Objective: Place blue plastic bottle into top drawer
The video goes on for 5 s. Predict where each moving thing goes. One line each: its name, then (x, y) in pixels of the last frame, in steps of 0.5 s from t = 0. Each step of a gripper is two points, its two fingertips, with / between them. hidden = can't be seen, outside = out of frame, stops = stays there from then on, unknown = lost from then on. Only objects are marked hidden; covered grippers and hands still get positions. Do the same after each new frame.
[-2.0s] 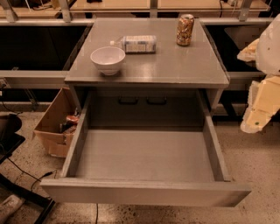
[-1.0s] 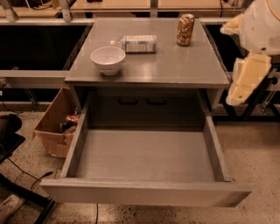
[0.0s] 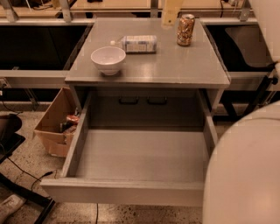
robot gripper: (167, 27)/(165, 0) (166, 22)/(165, 0) (156, 25)/(156, 0) (153, 38)/(153, 11) (151, 51)/(150, 23) (151, 53)/(150, 25) (152, 55)/(151, 27) (156, 57)/(154, 30) (156, 57)/(154, 30) (155, 58)/(153, 31) (153, 63)/(152, 36)

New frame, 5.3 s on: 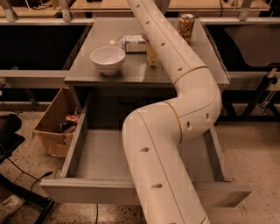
clear blue plastic bottle: (135, 44) (135, 44) (135, 44) (136, 45) (136, 45) (138, 47) (138, 48) (137, 49) stops
robot gripper: (153, 66)/(152, 39) (153, 63)/(152, 39) (153, 58)/(152, 42) (154, 53)/(153, 44) (153, 53)/(152, 45) (155, 50)/(154, 41) (155, 49)/(154, 40) (155, 49)/(154, 41) (156, 49)/(155, 40) (157, 51)/(155, 36) (154, 51)/(152, 28)

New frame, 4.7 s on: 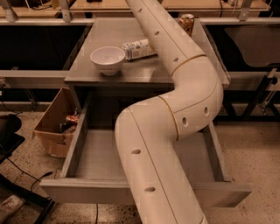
clear blue plastic bottle: (136, 50) (136, 50) (136, 50) (136, 50) (136, 50) (136, 51) (137, 54) (140, 53) (152, 46) (171, 36) (193, 26)
robot gripper: (157, 52)/(155, 34) (153, 50)/(151, 27) (149, 49)/(147, 24) (148, 55)/(146, 29) (148, 60)/(145, 35) (147, 63)/(145, 41) (147, 61)/(145, 47) (149, 60)/(147, 48) (160, 54)/(159, 42) (178, 45)/(177, 32) (199, 36)/(198, 23)

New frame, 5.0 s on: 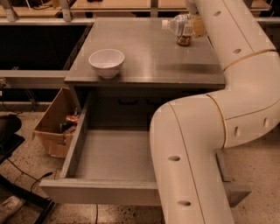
clear blue plastic bottle: (193, 26) (198, 29) (198, 33) (201, 39) (215, 46) (229, 53) (233, 53) (216, 58) (206, 63) (194, 98) (184, 130)
robot gripper: (199, 36)/(198, 23) (203, 40)/(201, 25) (202, 44)/(201, 29) (203, 49)/(203, 34) (212, 55)/(214, 41) (221, 62)/(225, 48) (224, 63)/(227, 49) (208, 68)/(212, 55) (198, 75)/(202, 61) (189, 110)/(193, 97) (180, 141)/(184, 129)

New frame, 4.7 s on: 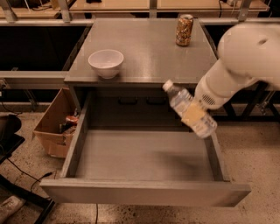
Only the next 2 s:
clear blue plastic bottle: (191, 110) (181, 140) (177, 150) (178, 153) (180, 157)
robot gripper: (185, 122)/(190, 109) (177, 150)/(181, 138) (173, 160)/(178, 149) (172, 163)/(179, 148) (170, 167)/(181, 145)

